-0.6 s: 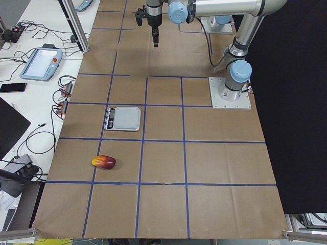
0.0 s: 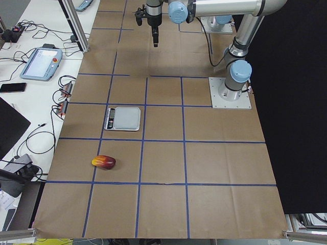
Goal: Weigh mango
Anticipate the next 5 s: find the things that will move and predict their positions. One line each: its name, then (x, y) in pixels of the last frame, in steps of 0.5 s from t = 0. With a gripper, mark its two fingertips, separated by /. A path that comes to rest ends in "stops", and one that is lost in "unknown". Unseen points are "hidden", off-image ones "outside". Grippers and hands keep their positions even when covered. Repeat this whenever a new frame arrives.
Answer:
red-yellow mango: (104, 162) (104, 162) (104, 162) (104, 162) (104, 162) (104, 162) (104, 162) (104, 162) (103, 160) (107, 150) (113, 135)
black robot gripper: (156, 47)/(156, 42) (140, 68)/(141, 62) (125, 89)/(125, 82) (109, 109)/(110, 103) (89, 152)/(91, 144) (87, 163)/(90, 154) (90, 167)/(93, 156) (93, 170)/(97, 159) (95, 169)/(98, 158) (100, 159)/(103, 148) (107, 144)/(109, 134)

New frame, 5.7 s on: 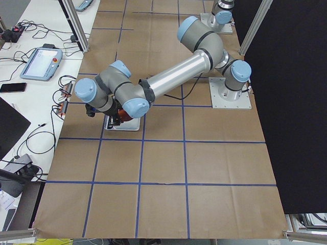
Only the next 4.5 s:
black robot gripper: (116, 124)/(118, 113) (118, 122)/(119, 112) (120, 120)/(120, 111) (118, 119)/(119, 110) (114, 118)/(115, 109) (124, 98)/(125, 91) (134, 79)/(135, 73) (144, 63)/(144, 57) (153, 46)/(153, 41) (154, 44)/(154, 39)

